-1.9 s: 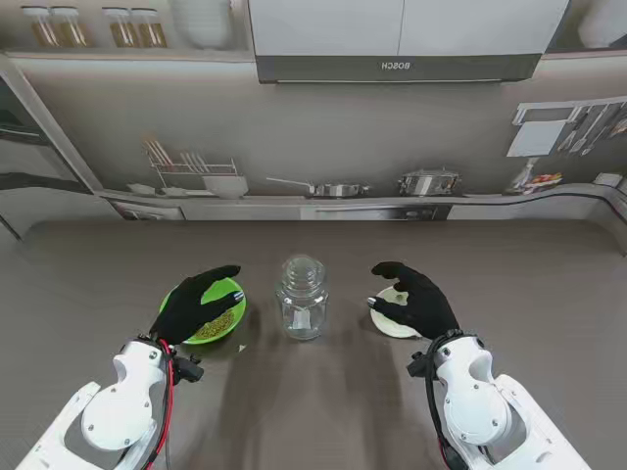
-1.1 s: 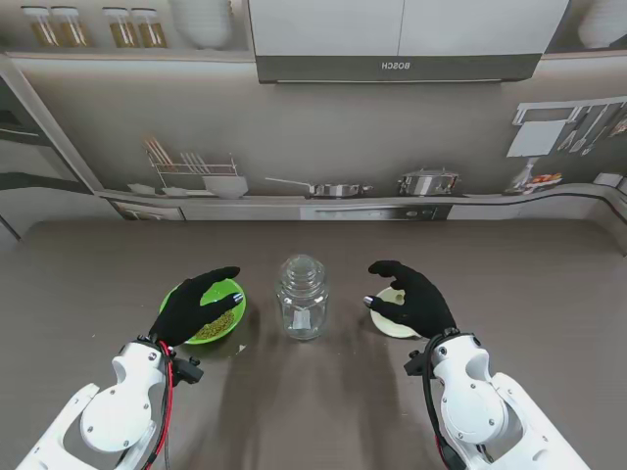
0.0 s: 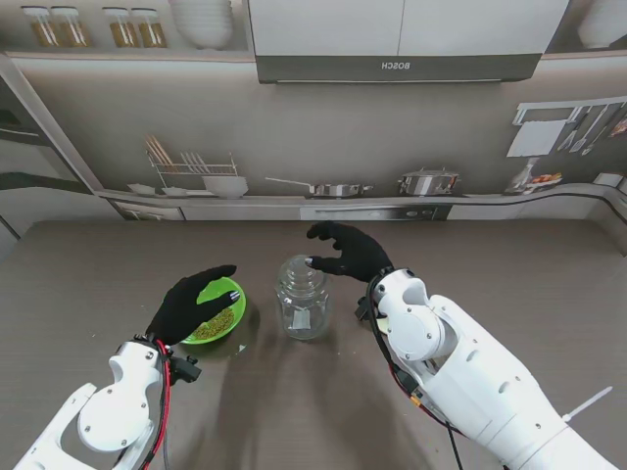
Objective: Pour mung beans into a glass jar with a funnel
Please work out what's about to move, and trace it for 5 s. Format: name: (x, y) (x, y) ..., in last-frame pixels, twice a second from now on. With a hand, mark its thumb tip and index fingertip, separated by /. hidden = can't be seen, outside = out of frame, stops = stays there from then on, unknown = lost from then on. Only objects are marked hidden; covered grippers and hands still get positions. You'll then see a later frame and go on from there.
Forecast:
clear glass jar: (303, 305) (302, 305) (302, 305) (297, 308) (293, 313) (291, 317) (293, 324) (296, 331) (298, 334) stops
glass jar lid: (302, 273) (301, 274) (301, 274) (294, 280) (289, 285) (288, 290) (291, 297) (294, 305) (297, 309) (299, 309) (301, 305)
right hand: (306, 260)/(308, 235) (297, 270)/(297, 245) (289, 280)/(286, 255) (279, 289)/(273, 266) (275, 295)/(267, 271) (273, 301)/(265, 277) (277, 309)/(267, 284) (283, 317)/(270, 290) (288, 322)/(274, 294) (292, 324)/(278, 292) (296, 319)/(286, 284)

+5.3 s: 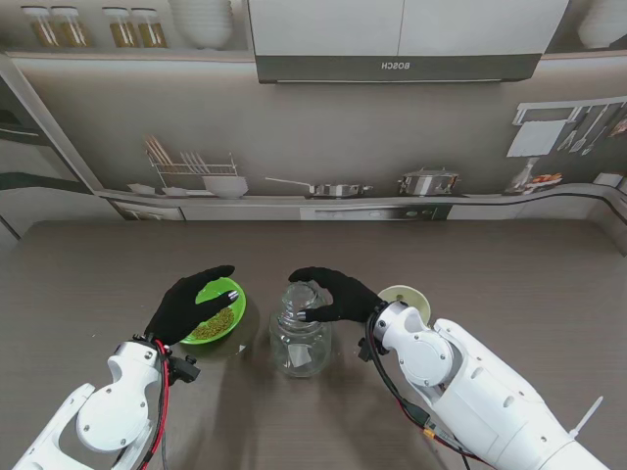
right hand: (298, 315)/(290, 279) (296, 301)/(289, 264) (295, 305)/(287, 266) (290, 312)/(282, 274) (289, 321)/(279, 282) (290, 329)/(280, 290) (287, 331)/(281, 289) (284, 330)/(285, 288) (284, 329)/(288, 287) (286, 323)/(292, 281) (290, 313)/(298, 272)

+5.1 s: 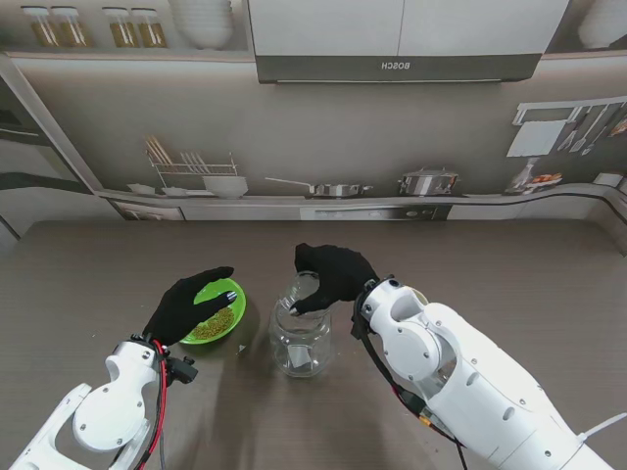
glass jar lid: (305, 294) (333, 305) (351, 340) (358, 371) (359, 381) (359, 384) (360, 386) stops
cream plastic funnel: (401, 311) (401, 311) (401, 311) (401, 311) (401, 311) (401, 311) (401, 311) (401, 311) (402, 311) (409, 308) (416, 305)
right hand: (291, 311)/(299, 270) (319, 322)/(328, 280) (340, 358)/(345, 315) (348, 390)/(348, 348) (353, 398)/(349, 359) (359, 399)/(350, 363) (362, 401)/(347, 364) (364, 403)/(344, 364) (367, 399)/(344, 358) (373, 358)/(361, 321) (378, 318)/(377, 284)

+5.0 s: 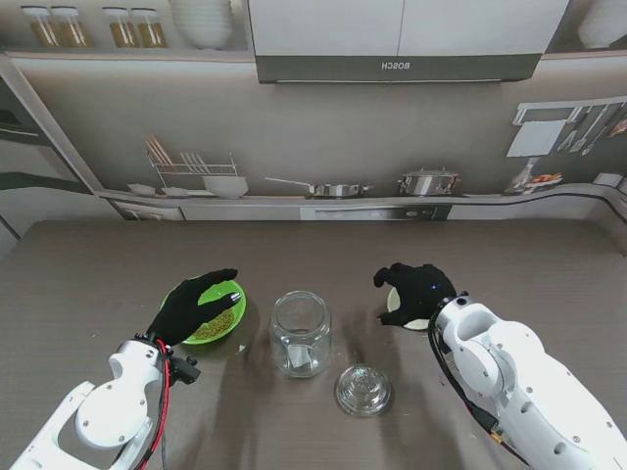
cream plastic funnel: (416, 305) (439, 308) (443, 308) (444, 308) (445, 308) (445, 308) (444, 308) (445, 312) (447, 317) (443, 316) (422, 297)
left hand: (239, 296)/(237, 271) (241, 296)/(238, 272) (240, 295)/(238, 272) (243, 296)/(241, 273) (251, 299)/(250, 276) (257, 300)/(255, 278) (260, 301)/(258, 279) (261, 301)/(259, 279) (260, 301)/(258, 279) (257, 301)/(256, 279) (252, 298)/(251, 278)
right hand: (378, 318)/(377, 284) (382, 307)/(384, 274) (383, 298)/(387, 262) (404, 290)/(411, 253) (432, 297)/(437, 259) (442, 311)/(444, 271) (446, 318)/(444, 277) (442, 318)/(439, 281) (440, 314)/(434, 287) (440, 306)/(432, 286) (423, 285)/(417, 266)

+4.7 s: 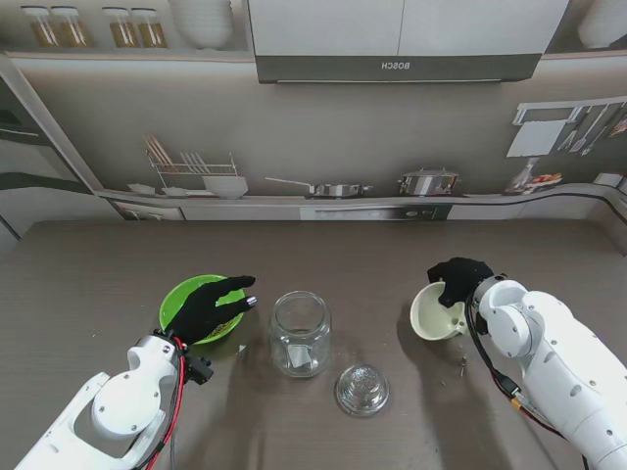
cream plastic funnel: (440, 311) (409, 287) (366, 267) (326, 266) (308, 278) (302, 291) (299, 298) stops
left hand: (256, 300)/(255, 279) (250, 298)/(249, 277) (245, 295)/(243, 273) (243, 293)/(241, 271) (237, 292)/(235, 269) stops
right hand: (440, 301)/(431, 281) (411, 274)/(407, 255) (371, 252)/(368, 232) (330, 249)/(328, 229) (313, 264)/(312, 245) (306, 276)/(305, 258) (302, 281)/(301, 264) (300, 280)/(301, 259) (310, 272)/(314, 243) (318, 275)/(321, 244) (322, 288)/(323, 256)

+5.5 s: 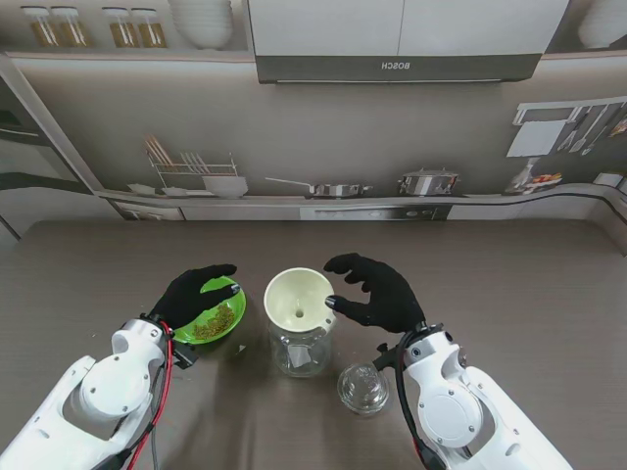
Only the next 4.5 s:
left hand: (239, 287)/(236, 268) (221, 281)/(221, 259) (211, 287)/(218, 258) (205, 295)/(211, 267) (202, 299)/(206, 273) (201, 299)/(200, 275) (200, 299)/(198, 274) (203, 299)/(197, 275) (203, 292)/(196, 270) (204, 285)/(197, 265)

